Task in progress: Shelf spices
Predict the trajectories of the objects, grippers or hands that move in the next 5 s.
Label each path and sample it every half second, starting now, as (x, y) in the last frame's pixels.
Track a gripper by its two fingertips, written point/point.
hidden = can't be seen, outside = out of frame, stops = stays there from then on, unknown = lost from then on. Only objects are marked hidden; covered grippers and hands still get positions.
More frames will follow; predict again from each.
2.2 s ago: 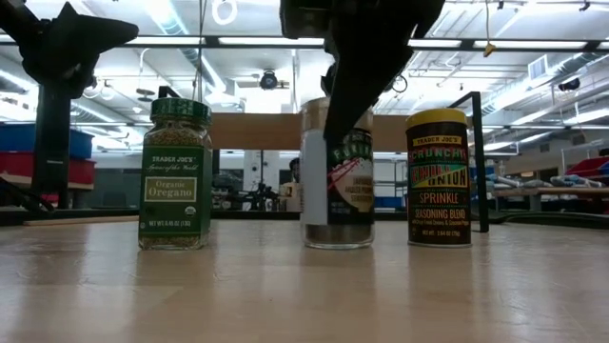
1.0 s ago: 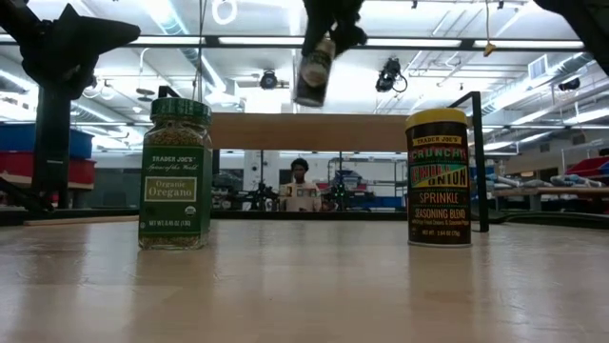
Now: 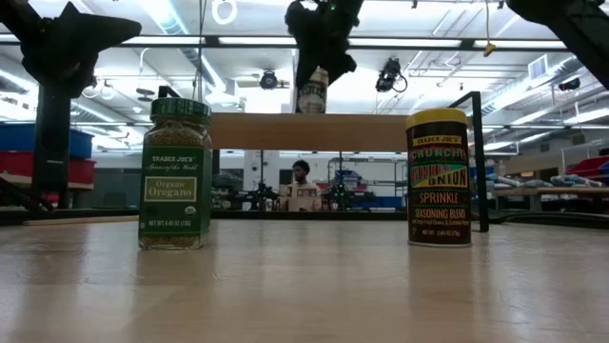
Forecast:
robot's right gripper: (299, 85)/(312, 95) (290, 85)/(304, 95) (296, 84)/(310, 94) (297, 85)/(312, 95) (295, 82)/(311, 93) (307, 30)/(320, 47) outside (403, 26)/(388, 35) (421, 39)/(405, 56) (467, 109)/(436, 119) (447, 154)/(422, 158)

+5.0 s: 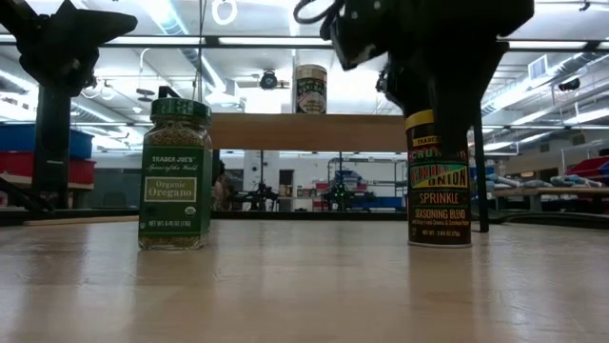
chili onion can with yellow lid: (439, 177) (439, 156) (358, 10) (354, 50) (366, 74) (375, 94) (376, 96) stops
robot's left gripper: (133, 21)/outside (133, 22)/outside (133, 22)/outside (133, 24)/outside (133, 28)/outside (132, 30)/outside (132, 30)/outside (132, 30)/outside (132, 30)/outside (136, 36)/outside (195, 96)/(185, 46)
robot's right gripper: (447, 154)/(422, 158) (448, 148)/(430, 158) outside/(368, 9) (353, 37)/(359, 48) (359, 65)/(369, 75) (371, 89)/(380, 96) (376, 96)/(384, 103) (377, 97)/(387, 106) (374, 91)/(381, 98) (355, 9)/(362, 17) outside

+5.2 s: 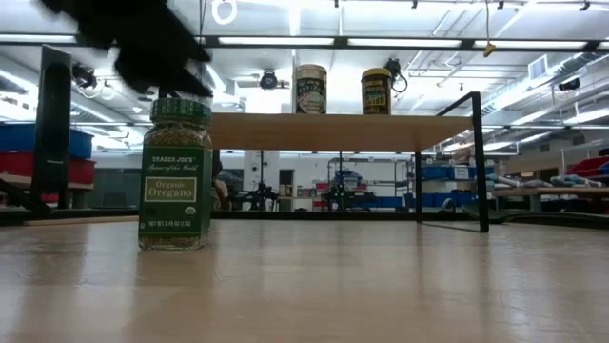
oregano jar with green lid: (177, 175) (177, 175) (177, 175) (177, 175) (180, 175) (206, 82) (229, 32) (235, 59) (238, 90) (237, 98) (237, 98)
robot's left gripper: (212, 101)/(208, 65) (189, 48)/(177, 14) (185, 87)/(168, 48) (198, 131)/(175, 104) (201, 153)/(178, 140) (218, 89)/(200, 69) (238, 0)/outside (242, 50)/(239, 43) (243, 92)/(240, 86) (241, 100)/(237, 92) (242, 93)/(239, 83)

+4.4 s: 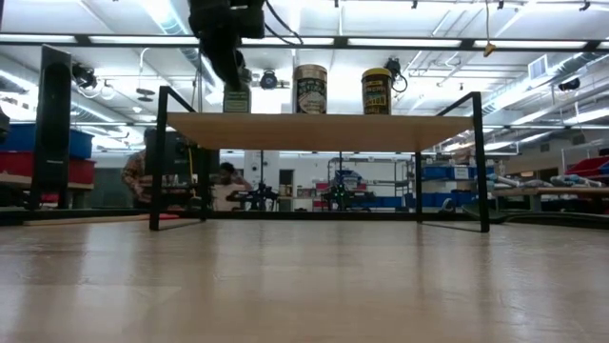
robot's left gripper: (242, 98)/(238, 90) (241, 99)/(238, 89) (233, 62)/(230, 49) outside outside outside outside (135, 5)/(135, 4) (147, 26)/(147, 26) (146, 27)/(146, 27) (141, 29)/(141, 29)
robot's right gripper: outside outside outside outside outside outside outside outside outside (495, 27)/(495, 27) (465, 61)/(465, 61)

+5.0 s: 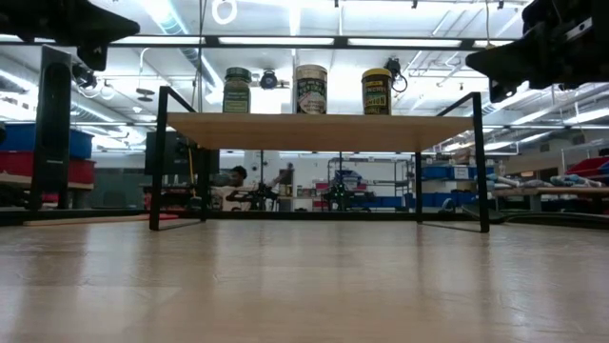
robot's left gripper: (141, 29)/(141, 29) (142, 35)/(142, 35) (142, 36)/(142, 36) (167, 90)/(167, 90) (166, 104)/(166, 104) (165, 112)/(165, 112) (161, 95)/(161, 95) (160, 104)/(160, 104) stops
robot's right gripper: (465, 61)/(465, 61) (462, 82)/(462, 82) (463, 82)/(463, 82) (464, 87)/(464, 87) (462, 92)/(462, 92) (455, 89)/(455, 89) (459, 83)/(459, 83) (459, 96)/(459, 97) stops

